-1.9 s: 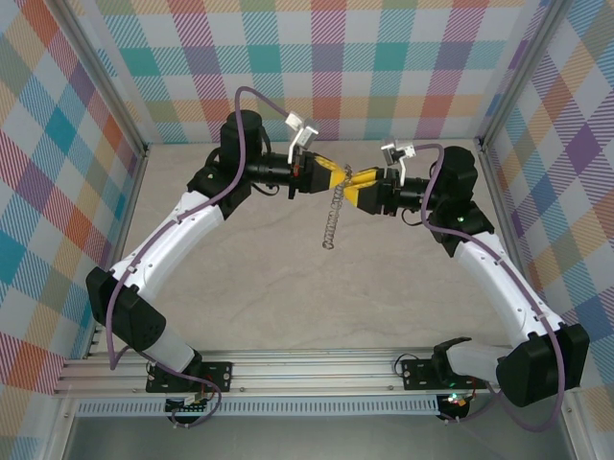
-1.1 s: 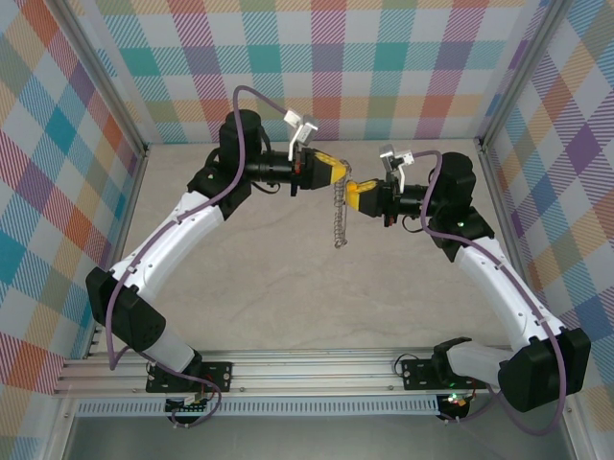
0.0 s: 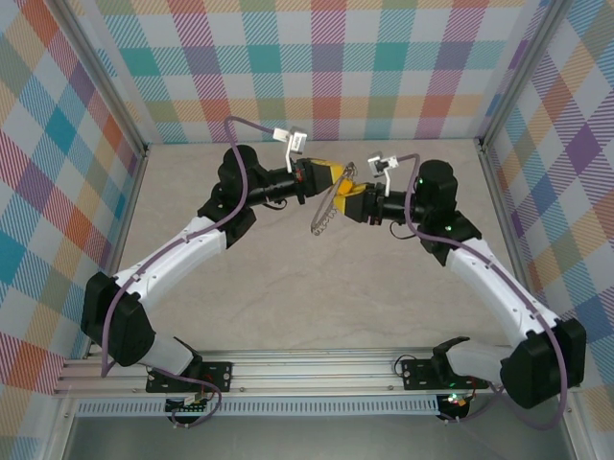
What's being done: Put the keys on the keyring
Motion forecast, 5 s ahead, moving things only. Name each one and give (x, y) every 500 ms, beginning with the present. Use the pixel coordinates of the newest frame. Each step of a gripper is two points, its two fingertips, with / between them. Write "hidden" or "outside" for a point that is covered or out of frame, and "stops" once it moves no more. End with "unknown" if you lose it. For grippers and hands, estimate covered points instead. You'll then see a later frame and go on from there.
robot's left gripper: (342, 169)/(342, 169) (341, 166)/(341, 166) (341, 164)/(341, 164) (341, 164)/(341, 164) (341, 164)/(341, 164) (341, 164)/(341, 164) (341, 165)/(341, 165) (340, 162)/(340, 162) (340, 162)/(340, 162) (340, 163)/(340, 163) (329, 157)/(335, 164)
robot's right gripper: (335, 201)/(338, 196) (359, 196)/(365, 190) (352, 168)/(357, 166) (349, 172)/(352, 169) (345, 171)/(347, 169) (344, 170)/(347, 167) (344, 165)/(347, 163) (342, 161)/(342, 161) (342, 162)/(343, 162) (344, 163)/(344, 162) (343, 174)/(343, 174)

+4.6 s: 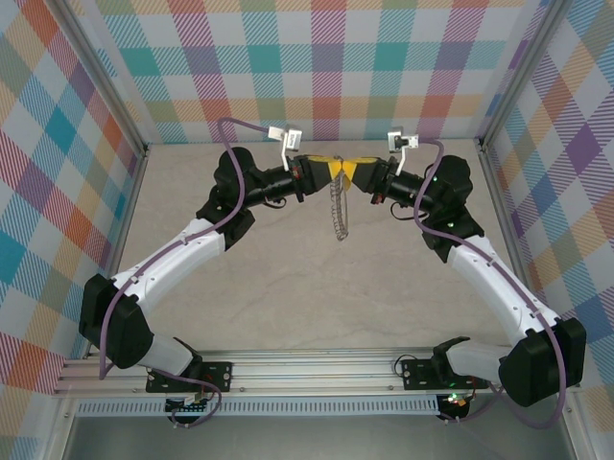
large metal keyring with small rings: (340, 198) (328, 206) (333, 213) (338, 211) (334, 210) (331, 211) (334, 208) (336, 208) (342, 199) (342, 196) (333, 199)
yellow-headed key: (346, 180) (344, 192) (344, 196) (346, 196) (345, 197) (346, 196) (347, 190) (347, 185) (344, 188) (346, 189) (340, 190)
robot's left gripper: (340, 164)/(341, 165) (324, 153)/(331, 160) (328, 166)/(331, 172) (332, 174)/(334, 178) (335, 178)/(337, 181) (339, 181)/(339, 181) (344, 179)/(344, 180) (341, 168)/(341, 168) (343, 170)/(343, 170) (341, 168)/(341, 168) (338, 166)/(338, 167)
robot's right gripper: (344, 165)/(344, 165) (342, 175)/(342, 175) (343, 181)/(343, 181) (342, 183)/(342, 183) (341, 181)/(341, 181) (341, 180)/(341, 180) (351, 182)/(353, 178) (352, 186)/(353, 180) (346, 187)/(347, 179) (344, 187)/(345, 186) (334, 191)/(334, 191)

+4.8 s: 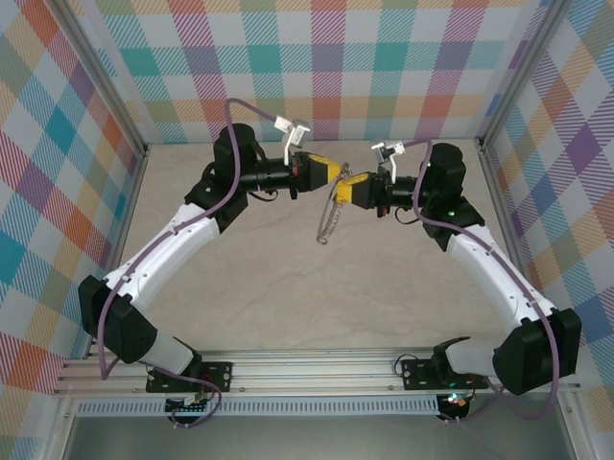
robot's left gripper: (339, 169)/(339, 169) (337, 169)/(337, 169) (337, 170)/(337, 170) (335, 159)/(335, 159) (335, 158)/(335, 158) (337, 160)/(337, 161) (339, 163)/(339, 163) (339, 163)/(339, 163) (337, 157)/(341, 161) (333, 158)/(338, 167) (337, 172)/(340, 179)
robot's right gripper: (338, 190)/(338, 189) (333, 192)/(333, 191) (326, 193)/(327, 192) (341, 206)/(345, 201) (351, 177)/(356, 173) (346, 162)/(350, 159) (344, 161)/(346, 159) (344, 161)/(344, 161) (342, 163)/(342, 163) (346, 171)/(346, 171) (345, 176)/(345, 176)

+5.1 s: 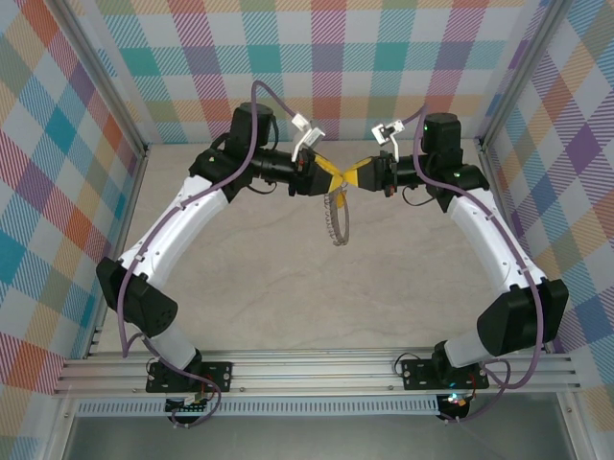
large metal keyring with small rings: (337, 212) (342, 218) (341, 211) (340, 205) (340, 200) (341, 201) (342, 202) (340, 200) (329, 198) (332, 201) (335, 203)
yellow-headed key: (340, 198) (342, 199) (342, 194) (342, 188) (342, 184) (343, 186) (345, 188) (344, 189) (340, 189) (344, 189) (349, 190)
robot's left gripper: (338, 174)/(340, 181) (339, 180)/(341, 184) (342, 182)/(342, 182) (344, 181)/(344, 181) (340, 166)/(340, 166) (344, 170)/(344, 170) (345, 172)/(345, 172) (344, 170)/(345, 170) (343, 171)/(343, 171) stops
robot's right gripper: (345, 176)/(345, 176) (344, 176)/(344, 176) (344, 174)/(344, 174) (354, 173)/(358, 169) (359, 192)/(366, 187) (347, 193)/(353, 184) (340, 196)/(343, 189) (340, 190)/(340, 190) (334, 194)/(334, 194) (341, 196)/(341, 195) (345, 195)/(345, 195)

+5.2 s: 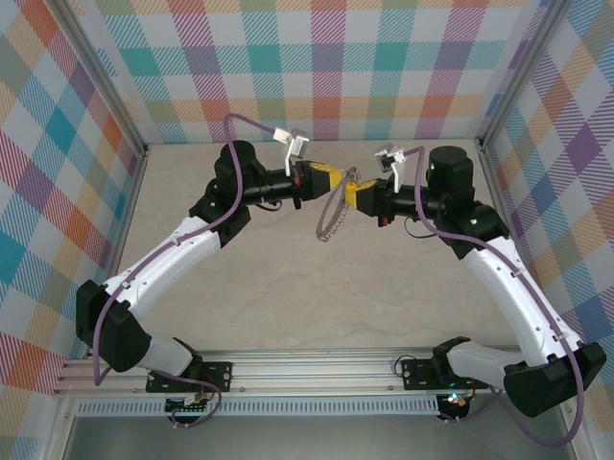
large metal keyring with small rings: (337, 204) (338, 205) (339, 207) (341, 208) (341, 208) (342, 208) (340, 208) (340, 208) (341, 211) (342, 214) (344, 216)
robot's left gripper: (341, 175)/(341, 175) (341, 178)/(341, 178) (341, 177)/(341, 177) (341, 177)/(341, 178) (342, 178)/(342, 178) (342, 178)/(342, 178) (342, 179)/(342, 179) (342, 180)/(342, 180) (341, 179)/(341, 179) (341, 182)/(341, 182) (345, 188)/(345, 188)
robot's right gripper: (347, 195)/(347, 194) (350, 187)/(350, 187) (347, 185)/(347, 185) (353, 194)/(353, 194) (350, 189)/(351, 189) (350, 189)/(350, 189) (353, 188)/(354, 188) (355, 188)/(355, 188) (355, 185)/(356, 185) (354, 186)/(354, 186) (354, 191)/(354, 191)

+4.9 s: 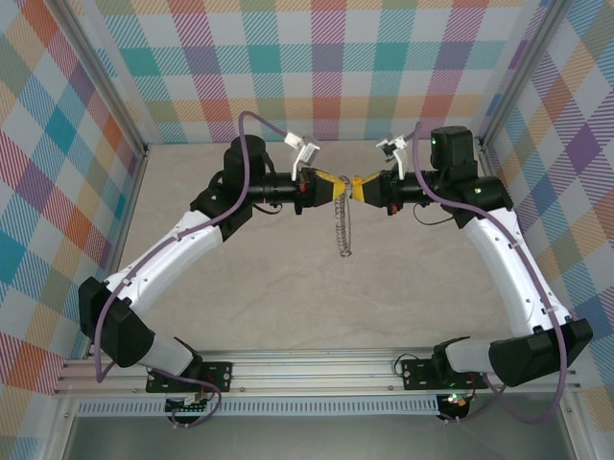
robot's right gripper: (354, 190)/(354, 190) (355, 194)/(355, 194) (357, 194)/(357, 194) (356, 195)/(356, 195) (358, 194)/(358, 194) (359, 195)/(359, 195) (358, 196)/(358, 196) (356, 204)/(356, 204) (357, 196)/(357, 196) stops

